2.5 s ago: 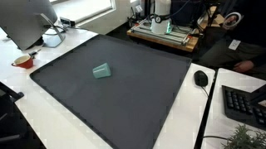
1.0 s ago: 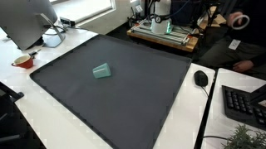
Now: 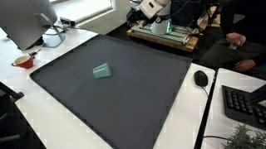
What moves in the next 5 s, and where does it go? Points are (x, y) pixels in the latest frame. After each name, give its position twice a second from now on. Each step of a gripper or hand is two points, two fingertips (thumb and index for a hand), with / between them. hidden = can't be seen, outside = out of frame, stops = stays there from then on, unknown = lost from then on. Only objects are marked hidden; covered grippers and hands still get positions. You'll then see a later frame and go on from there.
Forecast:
human hand on the left: (242, 38)/(240, 44) (239, 22)/(236, 30) (248, 12)/(246, 21) (246, 16)/(244, 24) (240, 20)/(237, 28) (234, 23)/(230, 31) (236, 28)/(233, 36) (235, 34)/(233, 41) (237, 36)/(235, 42) (236, 39)/(234, 46) (233, 42)/(231, 49)
gripper: (128, 24)/(141, 26) (119, 34)/(131, 34) (125, 40)/(135, 37) (133, 48)/(139, 40) (131, 48)/(136, 39) (130, 57)/(131, 47) (124, 57)/(125, 48) (121, 62)/(120, 52) (116, 65)/(115, 56) (115, 65)/(113, 56) (112, 69)/(111, 60)

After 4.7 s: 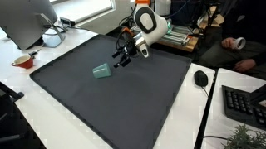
human hand on the left: (234, 41)/(232, 48) (233, 42)/(231, 50) (233, 42)/(231, 49) (234, 41)/(232, 48) (236, 39)/(234, 45) (240, 33)/(238, 39) (242, 30)/(240, 37) stops
gripper: (115, 67)/(113, 58) (111, 70)/(110, 61) (107, 71)/(107, 67) (105, 70)/(105, 69) (105, 70)/(105, 70) (105, 70)/(105, 69) (107, 66)/(107, 66) (109, 64)/(109, 64) stops

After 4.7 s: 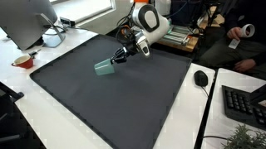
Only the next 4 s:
teal plastic cup: (105, 67) (105, 67) (105, 67) (105, 68) (106, 70) (106, 72) stops
human hand on the left: (242, 30)/(240, 37) (241, 29)/(239, 36) (241, 29)/(239, 36) (238, 33)/(235, 40) (236, 36)/(233, 43) (235, 37)/(232, 45) (237, 36)/(233, 43) outside outside
gripper: (109, 64)/(109, 64) (109, 64)/(109, 64) (109, 64)/(109, 64) (109, 64)/(109, 64) (110, 66)/(110, 66) (109, 69)/(109, 68) (110, 71)/(110, 69) (119, 75)/(116, 68) (137, 66)/(131, 59)

